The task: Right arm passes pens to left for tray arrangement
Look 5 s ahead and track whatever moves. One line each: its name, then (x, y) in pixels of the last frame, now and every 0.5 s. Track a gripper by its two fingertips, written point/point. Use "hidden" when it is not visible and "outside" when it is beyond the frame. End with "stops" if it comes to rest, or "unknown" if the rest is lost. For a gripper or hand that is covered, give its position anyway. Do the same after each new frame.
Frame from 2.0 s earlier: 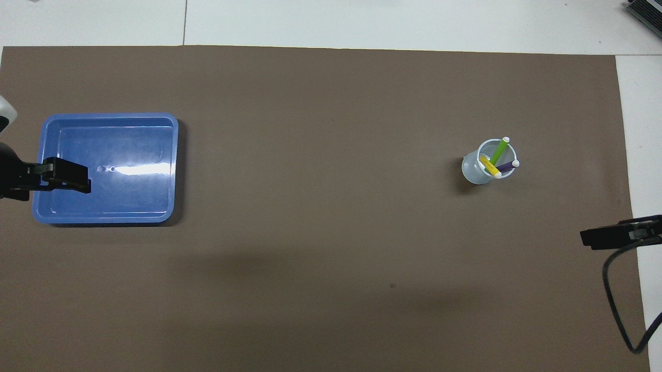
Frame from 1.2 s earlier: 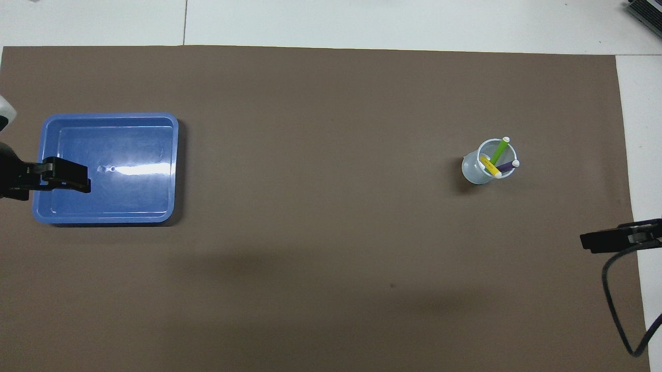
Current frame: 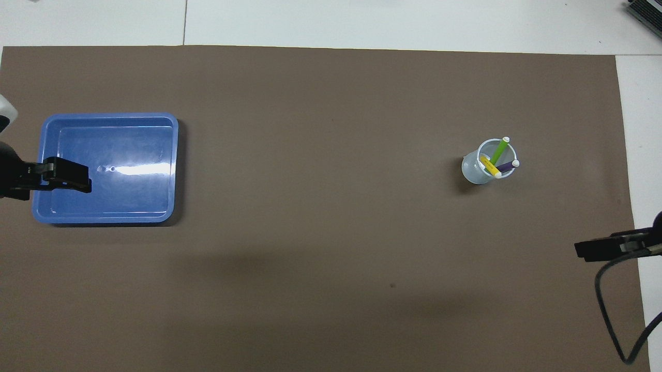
purple pen: (500, 169) (500, 169) (500, 169) (500, 169) (500, 169) (500, 169) (500, 169) (500, 169) (500, 169) (505, 170) (524, 172)
robot's left gripper: (85, 185)/(26, 193) (88, 185)/(29, 192) (92, 184)/(33, 193) (110, 189)/(54, 202) (153, 212)/(102, 236) (195, 228)/(145, 255) (213, 226)/(169, 261) (229, 228)/(196, 272) (243, 229)/(221, 277) (275, 232)/(261, 284) (281, 230)/(270, 283)
robot's right gripper: (635, 239)/(580, 249) (645, 238)/(591, 253) (628, 225)/(578, 238) (582, 180)/(541, 189) (540, 145)/(502, 155) (529, 153)/(494, 159) (522, 157)/(502, 160) (519, 159)/(504, 162) (514, 160)/(508, 161) (517, 162)/(510, 163) (544, 163)/(536, 165)

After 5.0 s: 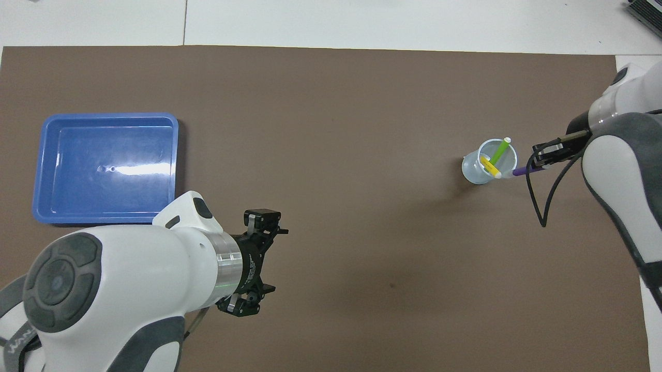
purple pen: (522, 172) (537, 179) (469, 172) (405, 172) (367, 176) (353, 180) (350, 180) stops
robot's left gripper: (281, 231)/(270, 283) (287, 230)/(276, 282) (295, 229)/(285, 282) (301, 207)/(303, 260) (333, 202)/(338, 250) (337, 189)/(343, 234) (344, 175)/(350, 214) (341, 173)/(348, 210) (341, 171)/(349, 204) (345, 166)/(354, 198) (348, 169)/(353, 187)
robot's right gripper: (541, 161)/(534, 163) (558, 170)/(550, 172) (489, 163)/(482, 161) (418, 166)/(412, 162) (373, 174)/(367, 169) (370, 176)/(364, 171) (366, 177)/(359, 171) stops

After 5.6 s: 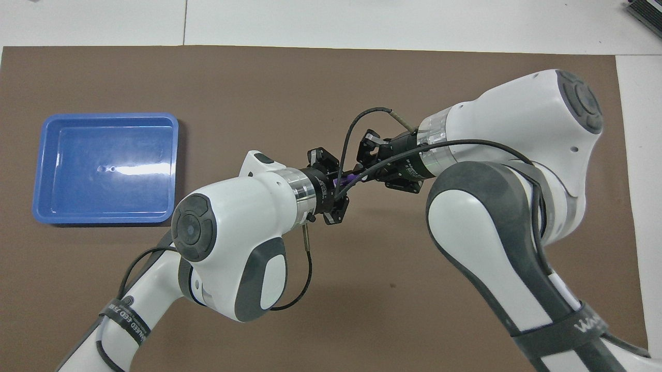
purple pen: (348, 179) (348, 179) (349, 184) (298, 179) (246, 175) (196, 172) (151, 174) (113, 170) (71, 162) (55, 152) (61, 153)
robot's left gripper: (348, 171)/(350, 180) (348, 171)/(350, 179) (356, 178)/(358, 186) (349, 187)/(349, 195) (301, 181)/(299, 189) (204, 165)/(200, 172) (150, 168)/(144, 173) (104, 166)/(96, 168) (53, 153)/(44, 154) (57, 151)/(49, 151) (70, 152)/(62, 152)
robot's right gripper: (364, 175)/(358, 169) (364, 174)/(358, 169) (376, 174)/(355, 155) (457, 167)/(418, 140) (537, 154)/(492, 156) (529, 162)/(489, 172) (513, 175)/(486, 180) (509, 173)/(490, 176) (507, 172)/(489, 174) stops

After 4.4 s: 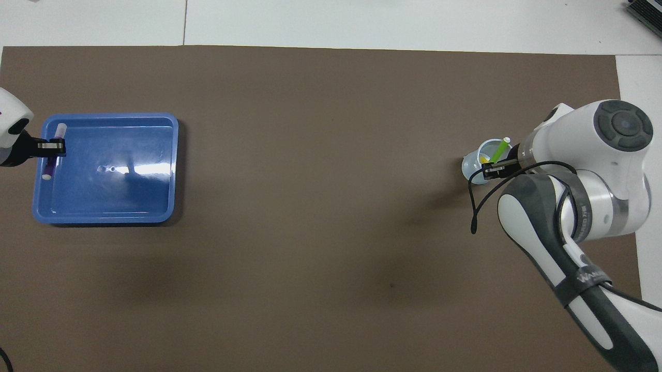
purple pen: (54, 152) (61, 153) (59, 159) (59, 160) (64, 163) (68, 166) (70, 166) (70, 166) (70, 166) hidden hidden
yellow pen: (489, 166) (489, 166) (489, 166) (489, 166) (489, 166) (509, 171) (530, 185) (503, 187) (451, 182) (407, 168) (368, 162)
robot's left gripper: (59, 150)/(51, 151) (67, 152)/(60, 152) (65, 158)/(57, 158) (63, 159)/(56, 159) (69, 162)/(61, 162) (75, 163)/(53, 161) (81, 151)/(57, 150) (96, 146)/(66, 149) (131, 153)/(92, 166) (215, 151)/(183, 180) (265, 155)/(246, 196)
robot's right gripper: (505, 172)/(488, 174) (502, 172)/(489, 174) (500, 172)/(491, 174) (499, 172)/(492, 173) (504, 173)/(497, 174) (544, 181)/(536, 182) (559, 195)/(550, 196) (530, 196)/(522, 195) (471, 191)/(464, 188) (420, 178)/(414, 172) (380, 173)/(375, 166)

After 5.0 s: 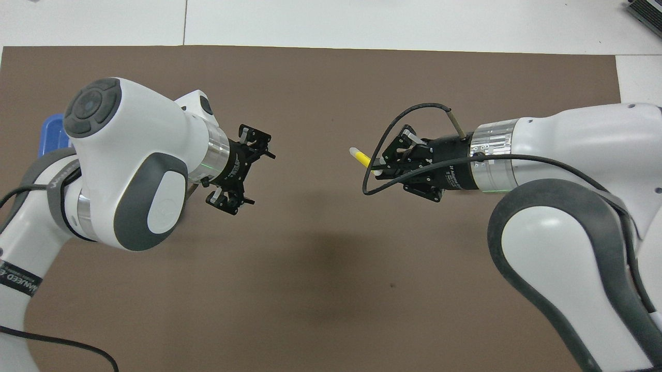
yellow pen: (365, 161) (356, 160) (355, 163) (353, 166) (353, 169) (353, 170) (340, 172) (318, 173) (244, 167) (153, 162) (92, 159)
robot's left gripper: (268, 155)/(249, 197) (318, 137)/(309, 184) (355, 141)/(350, 189) (359, 151)/(356, 189) (361, 158)/(361, 172) (361, 160)/(361, 170) (364, 164)/(364, 173) (338, 168)/(336, 177) (258, 160)/(254, 168) (162, 156)/(155, 162) (95, 160)/(87, 162)
robot's right gripper: (379, 173)/(374, 166) (369, 171)/(364, 163) (369, 173)/(364, 166) (369, 173)/(364, 166) (368, 176)/(364, 169) (369, 175)/(365, 168) (386, 182)/(366, 149) (465, 183)/(429, 162) (537, 172)/(498, 179) (525, 157)/(490, 165) (525, 138)/(494, 146)

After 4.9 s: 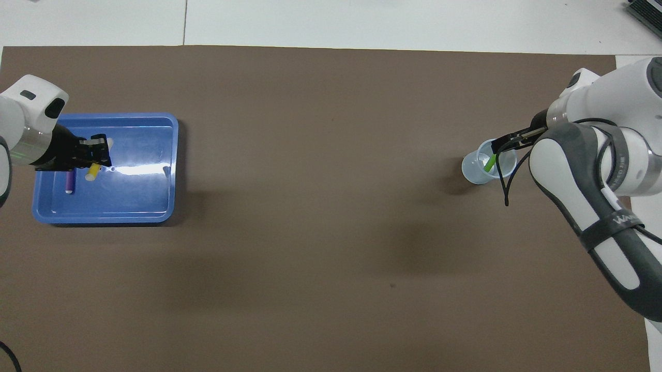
yellow pen: (99, 160) (70, 155) (74, 150) (79, 152) (83, 153) (82, 156) (79, 159) (79, 159) (79, 159) hidden (79, 159)
green pen: (495, 156) (495, 156) (496, 156) (503, 157) (510, 158) (519, 159) (523, 160) (498, 170) (467, 178) (450, 168) (419, 137)
robot's left gripper: (106, 160)/(98, 163) (74, 157)/(66, 158) (79, 150)/(71, 150) (84, 152)/(76, 152) (87, 154)/(79, 154) (95, 155)/(73, 156) (99, 153)/(70, 155) (117, 139)/(86, 148) (157, 141)/(125, 159) (219, 145)/(191, 177) (270, 157)/(254, 198)
robot's right gripper: (529, 140)/(495, 148) (515, 139)/(497, 144) (512, 141)/(497, 145) (509, 141)/(502, 143) (520, 139)/(513, 141) (540, 139)/(532, 140) (544, 138)/(535, 139) (518, 157)/(510, 155) (491, 166)/(484, 161) (474, 148)/(470, 141) (448, 132)/(445, 124)

